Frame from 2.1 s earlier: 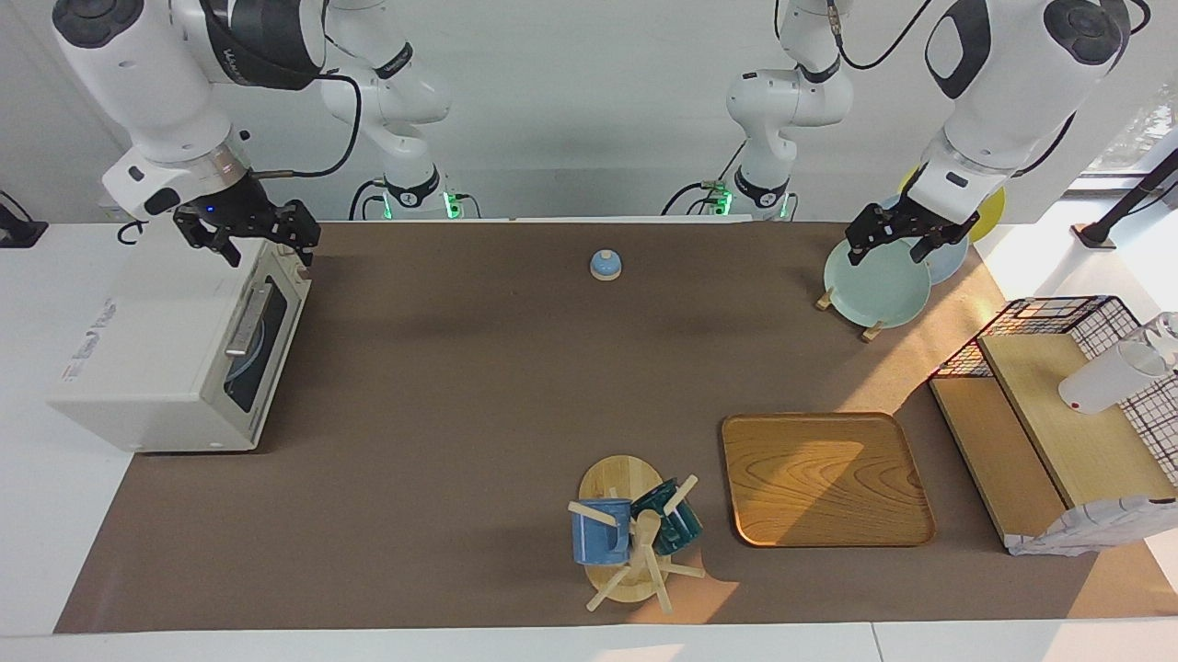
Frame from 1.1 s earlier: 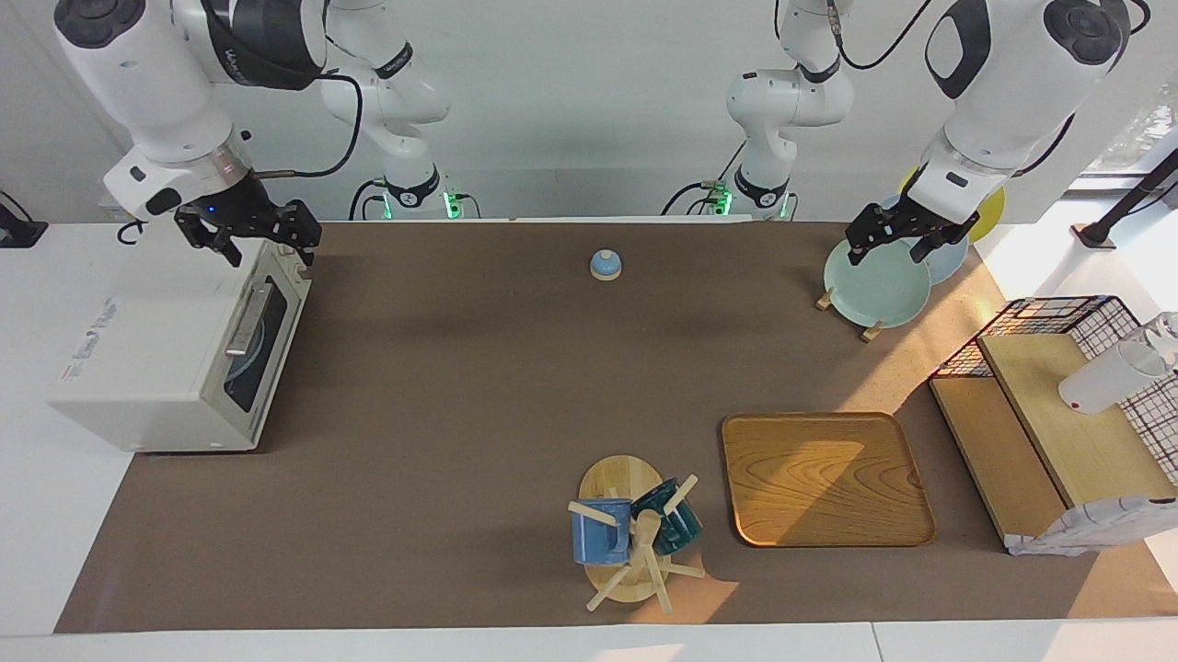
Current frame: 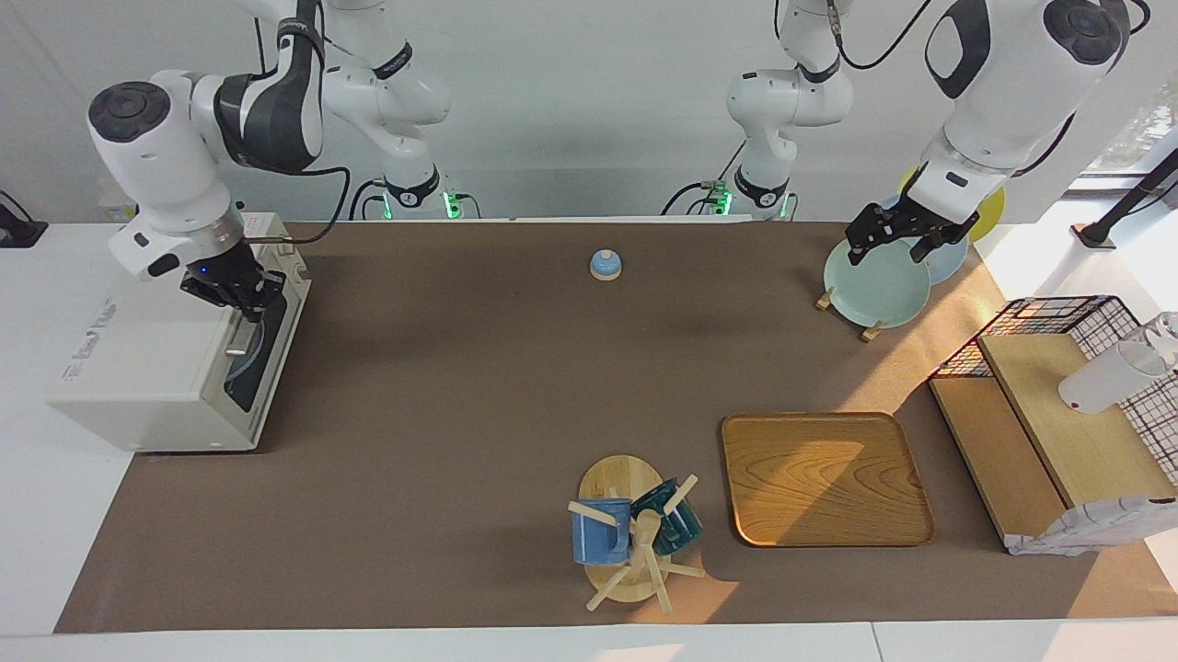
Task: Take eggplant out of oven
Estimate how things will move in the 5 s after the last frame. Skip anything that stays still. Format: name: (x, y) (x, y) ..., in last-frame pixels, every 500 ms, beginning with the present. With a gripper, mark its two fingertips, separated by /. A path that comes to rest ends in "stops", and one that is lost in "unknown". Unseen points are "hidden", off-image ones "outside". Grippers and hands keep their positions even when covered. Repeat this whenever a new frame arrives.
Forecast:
toaster oven door: (260, 348) (260, 348) (260, 348) (260, 348) (260, 348) (262, 348) (283, 354) (306, 364) (316, 370) stops
robot's right gripper: (256, 320)/(257, 320) (265, 321)/(265, 321) (275, 324)/(275, 324) (258, 307)/(259, 307) (255, 305)/(256, 305) (260, 309)/(260, 309) (316, 325)/(316, 325) (358, 357)/(359, 357) (371, 370)/(372, 370) (374, 372)/(375, 372) (392, 365)/(392, 365)

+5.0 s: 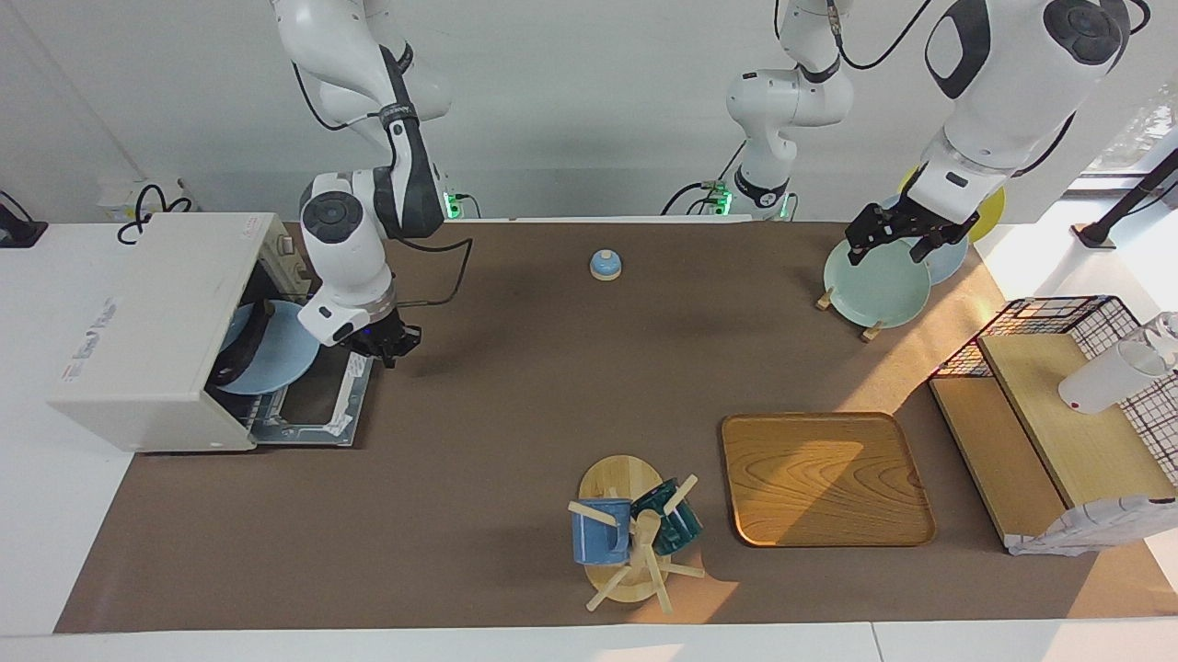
light blue plate: (265, 348) (265, 348) (265, 348) (266, 348) (295, 350) (448, 331) (556, 329) (605, 345) (612, 363) stops
purple eggplant: (241, 346) (241, 346) (241, 346) (242, 346) (275, 351) (426, 333) (534, 330) (586, 344) (593, 359) (611, 366) (609, 364)
robot's left gripper: (857, 259)/(915, 255) (857, 259)/(915, 255) (857, 259)/(915, 255) (857, 259)/(915, 255) (857, 259)/(915, 255) (856, 263)/(915, 259) (857, 266)/(915, 262) (859, 268)/(918, 264) (860, 270)/(919, 266) (856, 273)/(915, 270) (760, 297)/(819, 300)
robot's right gripper: (389, 364)/(390, 364) (312, 343)/(353, 341) (308, 344)/(348, 341) (309, 341)/(339, 339) (351, 335)/(352, 334) (499, 312)/(500, 312) (624, 307)/(626, 307) (651, 341)/(652, 341) (648, 348)/(667, 344) (561, 352)/(574, 350) (425, 365)/(426, 365)

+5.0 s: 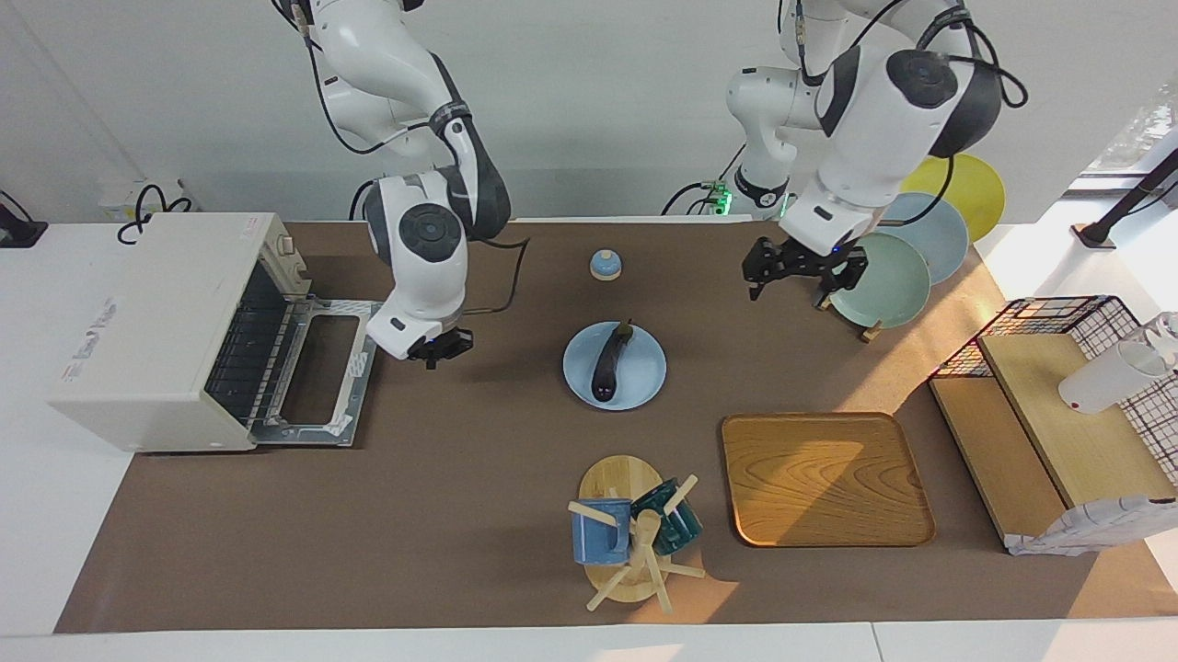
toaster oven door: (320, 371) (320, 371) (320, 371) (303, 364) (272, 351) (263, 348) stops
purple eggplant: (609, 364) (609, 364) (609, 364) (610, 365) (613, 367) (613, 368) (704, 390) (812, 451) (824, 475) stops
robot's left gripper: (769, 294)/(827, 297) (641, 337)/(695, 349) (601, 359)/(649, 373) (594, 363)/(640, 378) (602, 368)/(633, 378) (605, 369)/(620, 374) (716, 392)/(735, 393) (802, 451)/(819, 450) (812, 473)/(828, 471) (805, 472)/(845, 469) (859, 415)/(915, 411)
robot's right gripper: (430, 364)/(431, 364) (391, 371)/(392, 371) (377, 374)/(378, 374) (363, 361)/(364, 361) (270, 320)/(271, 320) (265, 310)/(265, 310) (262, 277)/(296, 275) (257, 267)/(322, 260) (249, 264)/(316, 259) (243, 260)/(308, 255) (236, 249)/(302, 245)

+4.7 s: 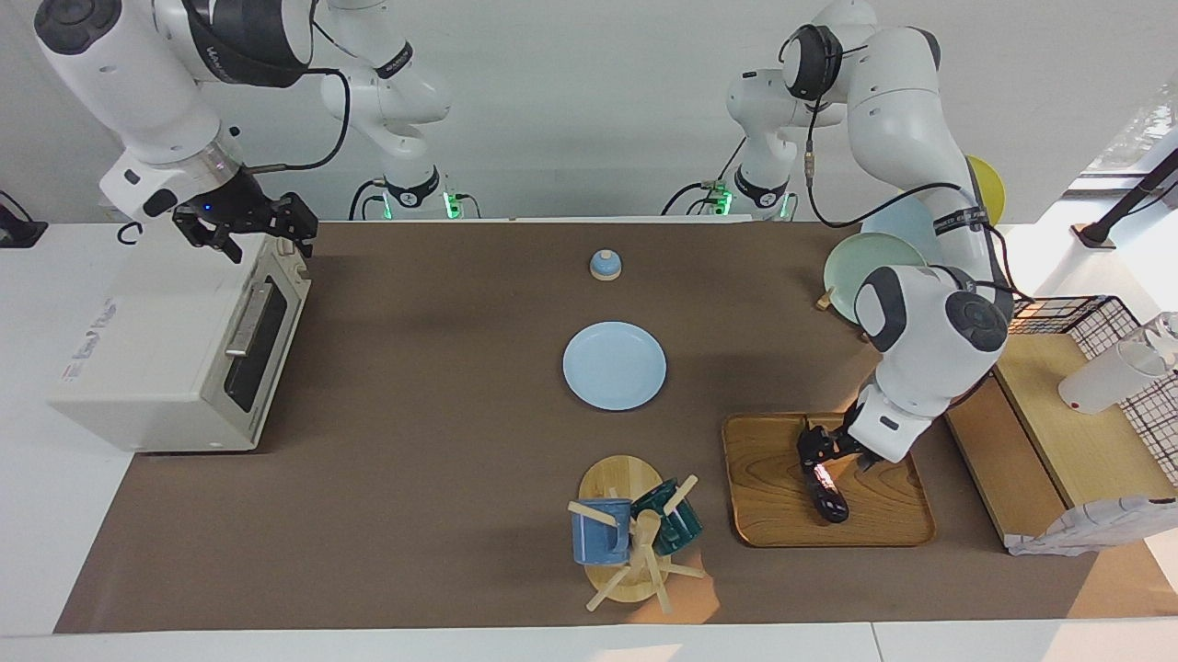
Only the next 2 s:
robot's left gripper: (813, 467)/(865, 463) (880, 362)/(940, 357) (881, 277)/(940, 270) (845, 269)/(901, 260) (848, 261)/(905, 253)

